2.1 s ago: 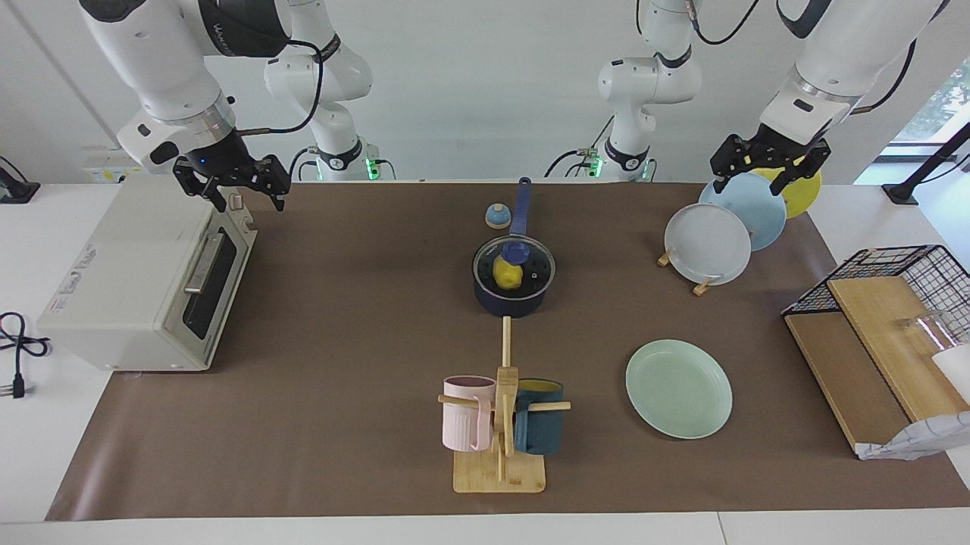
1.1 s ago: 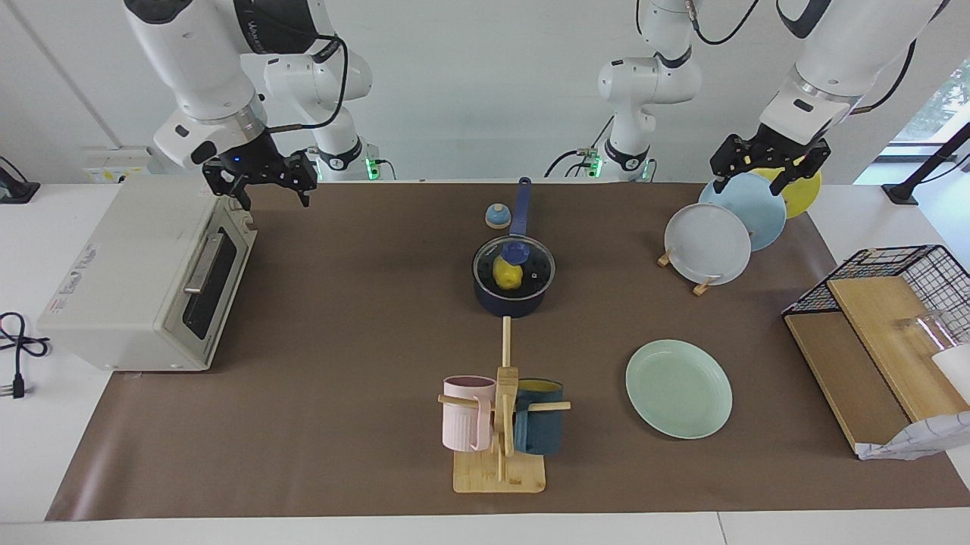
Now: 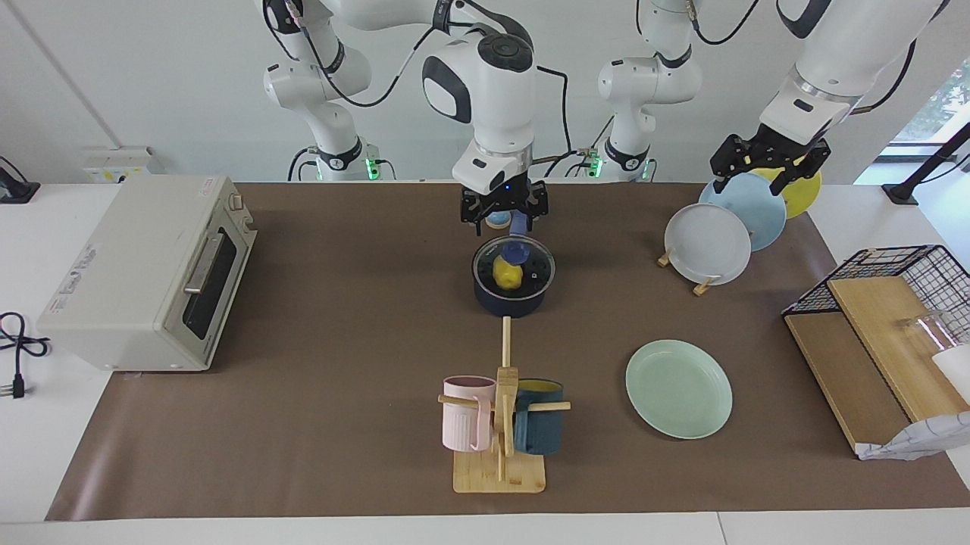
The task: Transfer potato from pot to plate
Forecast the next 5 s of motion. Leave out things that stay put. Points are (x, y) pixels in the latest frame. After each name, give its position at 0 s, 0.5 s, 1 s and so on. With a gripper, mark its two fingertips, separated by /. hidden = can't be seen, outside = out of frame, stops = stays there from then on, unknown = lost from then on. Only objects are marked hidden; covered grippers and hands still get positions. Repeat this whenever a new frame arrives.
glass lid with blue knob: (514, 265) (514, 265) (514, 265) (514, 265) (514, 265) (514, 265) (514, 265) (518, 265) (501, 266) (458, 281) (340, 328)
robot's left gripper: (721, 189)/(775, 190) (721, 189)/(775, 190) (721, 189)/(775, 190) (721, 189)/(775, 190) (721, 189)/(775, 190) (721, 189)/(775, 190) (721, 189)/(775, 190) (721, 189)/(774, 190) (722, 189)/(775, 190) (708, 191)/(761, 191) (589, 201)/(638, 198)
robot's right gripper: (481, 234)/(528, 229) (507, 258)/(550, 251) (504, 270)/(544, 262) (497, 273)/(537, 266) (496, 272)/(537, 265) (497, 268)/(537, 261) (501, 269)/(531, 264) (503, 270)/(527, 266) (490, 267)/(515, 262) (409, 298)/(436, 289) (309, 343)/(334, 330)

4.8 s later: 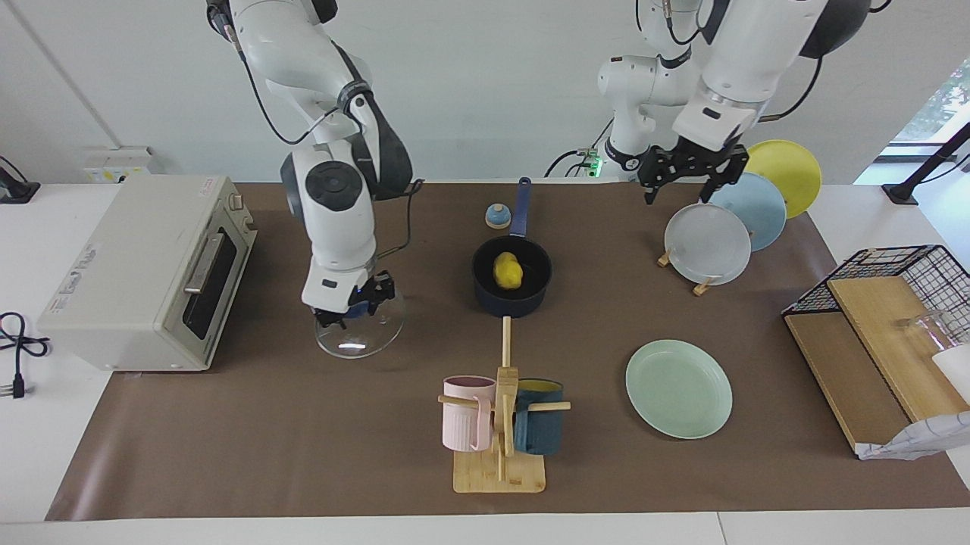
glass lid with blue knob: (359, 321) (311, 339) (302, 342) stops
yellow potato: (508, 271) (508, 271) (508, 271) (508, 271) (508, 271) (508, 271) (507, 271) (508, 270) (539, 264) (636, 294) (707, 357)
robot's left gripper: (640, 201)/(691, 199) (532, 214)/(578, 212) (493, 252)/(534, 249) (492, 263)/(532, 259) (491, 272)/(530, 268) (486, 271)/(524, 268) (487, 272)/(523, 269) (492, 273)/(517, 272) (511, 262)/(539, 258) (634, 284)/(666, 281) (698, 366)/(728, 364)
robot's right gripper: (332, 332)/(359, 320) (292, 349)/(316, 335) (281, 350)/(319, 329) (256, 270)/(309, 257) (259, 218)/(315, 214) (255, 196)/(311, 193) (249, 198)/(305, 196) (242, 199)/(299, 198) (236, 195)/(292, 193) (229, 195)/(284, 194) (206, 195)/(260, 197)

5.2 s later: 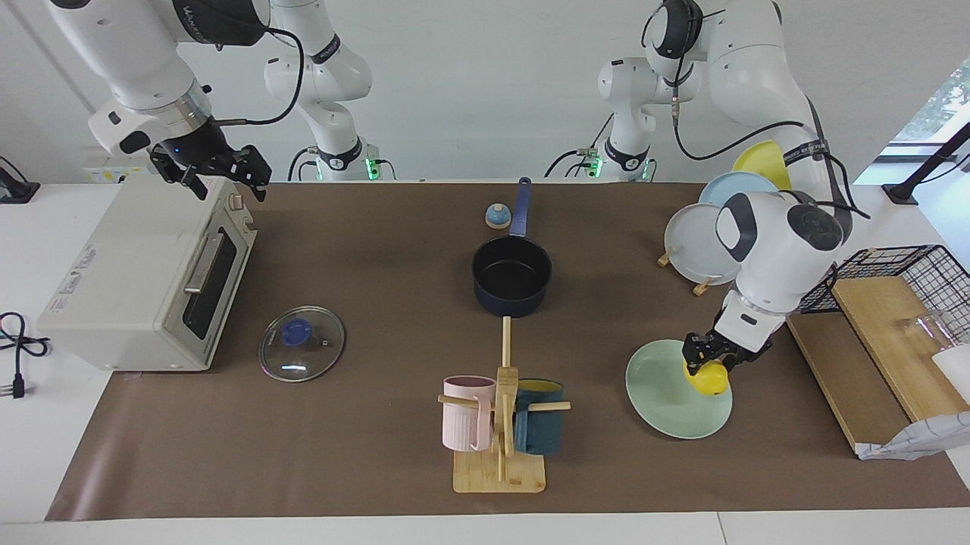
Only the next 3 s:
yellow potato: (705, 372) (691, 386) stops
robot's left gripper: (687, 379)/(716, 378) (679, 383)/(709, 383) (674, 381)/(719, 381) (711, 333)/(760, 330) (737, 219)/(791, 216) (720, 202)/(769, 198) (719, 186)/(769, 182)

